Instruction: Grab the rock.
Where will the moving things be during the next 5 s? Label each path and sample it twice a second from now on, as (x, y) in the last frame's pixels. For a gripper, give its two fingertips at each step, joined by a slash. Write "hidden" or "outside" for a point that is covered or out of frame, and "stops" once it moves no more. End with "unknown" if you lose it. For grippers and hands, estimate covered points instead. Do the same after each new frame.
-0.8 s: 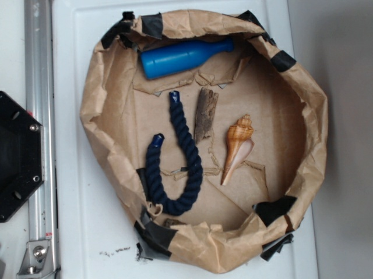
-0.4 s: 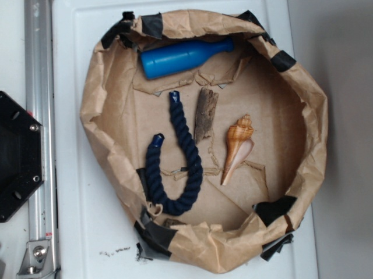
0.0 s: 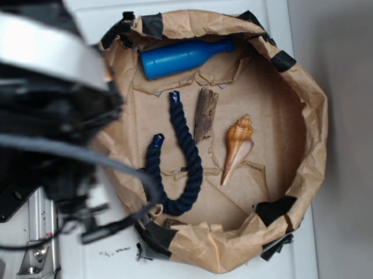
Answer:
small brown rock: (174, 226) (174, 226) (174, 226) (174, 226) (174, 226) (174, 226) hidden hidden (188, 232) (171, 232) (178, 177)
dark blue rope: (174, 159) (174, 159) (174, 159) (174, 159) (174, 159) (174, 159) (174, 159) (176, 159) (182, 158) (178, 157) (176, 156)
robot's right gripper: (60, 115)/(83, 200) (112, 154)/(167, 205) (155, 161)/(211, 198) (157, 174)/(212, 208) (154, 197)/(208, 229) (149, 214)/(200, 243) (137, 231)/(186, 261) (160, 236)/(206, 269) (166, 245)/(199, 265) (159, 244)/(189, 263) (183, 169)/(213, 199)

